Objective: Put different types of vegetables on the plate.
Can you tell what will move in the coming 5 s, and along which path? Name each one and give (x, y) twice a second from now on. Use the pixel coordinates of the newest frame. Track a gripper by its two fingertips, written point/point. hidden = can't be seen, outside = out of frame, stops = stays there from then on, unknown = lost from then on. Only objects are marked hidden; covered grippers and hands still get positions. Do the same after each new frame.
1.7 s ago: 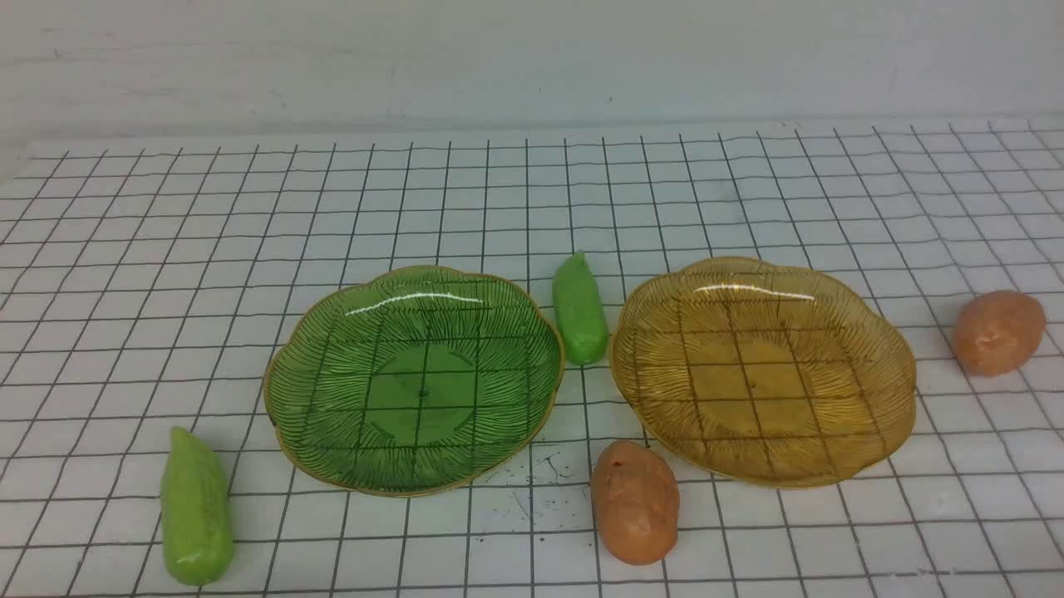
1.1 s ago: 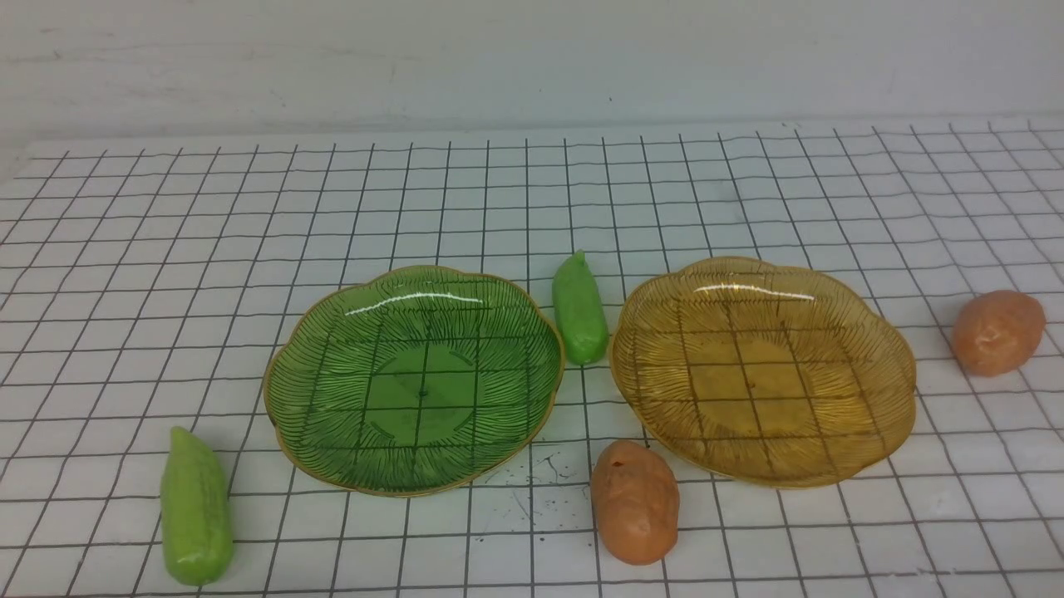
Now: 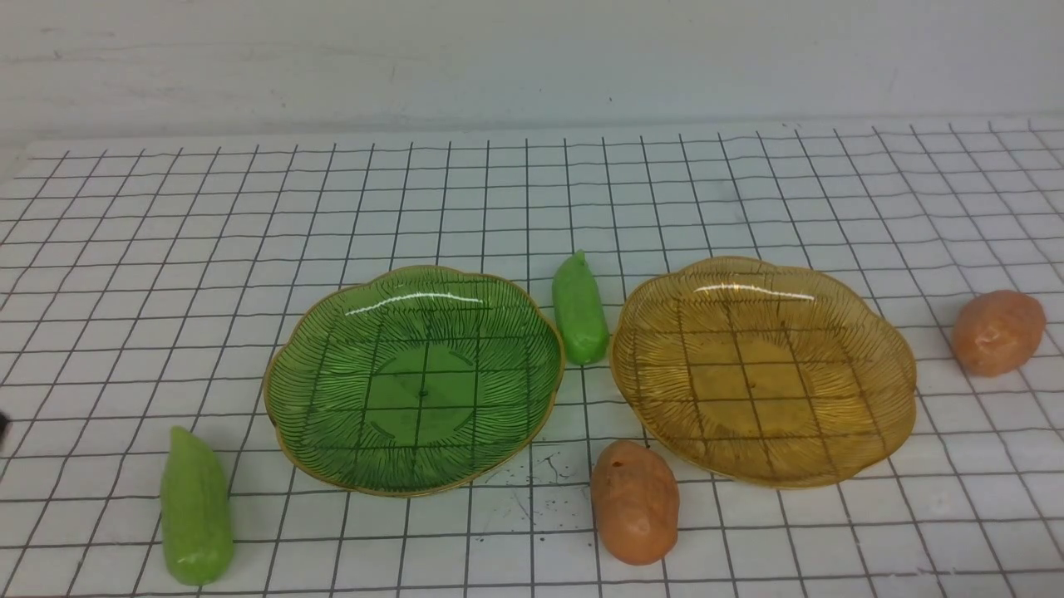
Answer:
light green gourd: (196, 507) (196, 507) (196, 507) (192, 493) (183, 459) (173, 425) (248, 377) (331, 368) (350, 378) stops
green gourd: (580, 309) (580, 309) (580, 309) (580, 309) (580, 309) (580, 309) (580, 309) (580, 309) (580, 309) (580, 309) (565, 272)
long brown potato: (635, 502) (635, 502) (635, 502) (635, 500) (633, 497) (632, 493) (663, 443) (762, 404) (802, 425) stops
robot's left gripper: outside (229, 497)/(229, 497) (172, 480)/(172, 480) (139, 484)/(201, 483) (156, 516)/(235, 512) (156, 526)/(210, 524) (234, 393)/(284, 396) (298, 391)/(358, 397) (380, 250)/(450, 257) (552, 230)/(614, 234) (556, 284)/(613, 290)
robot's right gripper: outside outside outside (830, 467)/(832, 467) (644, 471)/(702, 460) (611, 488)/(684, 485) (626, 507)/(686, 496) (772, 383)/(833, 388) (778, 413)/(855, 422) (880, 309)/(952, 298) (934, 302)/(1010, 286)

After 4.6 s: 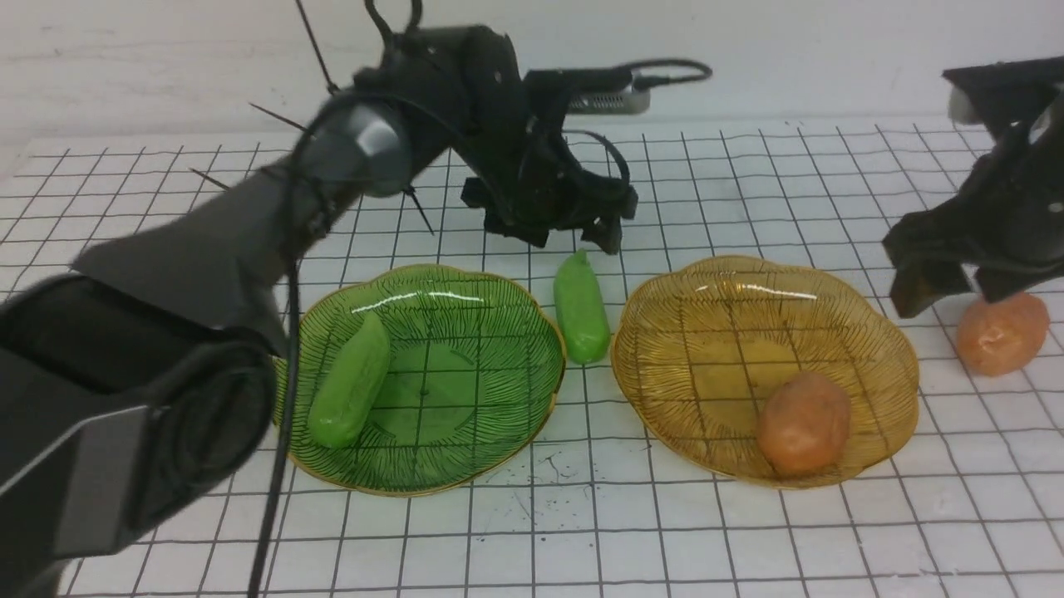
green gourd: (580, 309) (561, 263) (542, 216) (500, 212) (416, 326) (414, 349) (411, 353) (408, 373) (412, 407) (396, 394) (400, 395)
round brown potato: (1001, 332) (1001, 332) (1001, 332) (1001, 332) (997, 332) (992, 327) (988, 303) (932, 276) (806, 271) (818, 315) (810, 331)
robot's left gripper: (554, 242)/(615, 248) (560, 292)/(614, 298) (575, 241)/(615, 244) (507, 168)/(552, 180) (421, 317)/(465, 337) (423, 315)/(467, 335) (421, 314)/(465, 334) (412, 345)/(458, 362) (405, 344)/(481, 371) (425, 225)/(427, 226) outside
robot's right gripper: (905, 305)/(980, 292) (952, 287)/(1032, 276) outside (1047, 285)/outside (1006, 289)/(1053, 334) (990, 292)/(1035, 336) (977, 285)/(1013, 326) (922, 207)/(963, 240) (782, 232)/(829, 246) (776, 237)/(834, 255) outside

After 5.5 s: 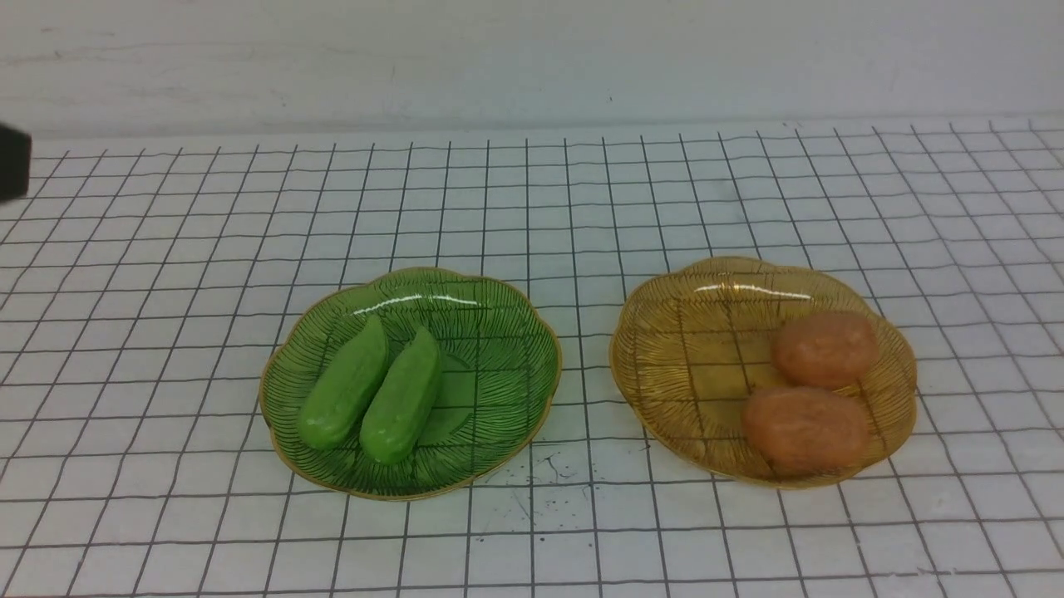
round brown potato: (825, 349) (796, 326) (806, 334) stops
robot's left gripper: (17, 211)/(17, 211) (98, 467)/(98, 467) (107, 483)/(107, 483) (107, 483)/(107, 483) (38, 508)/(38, 508) outside stops

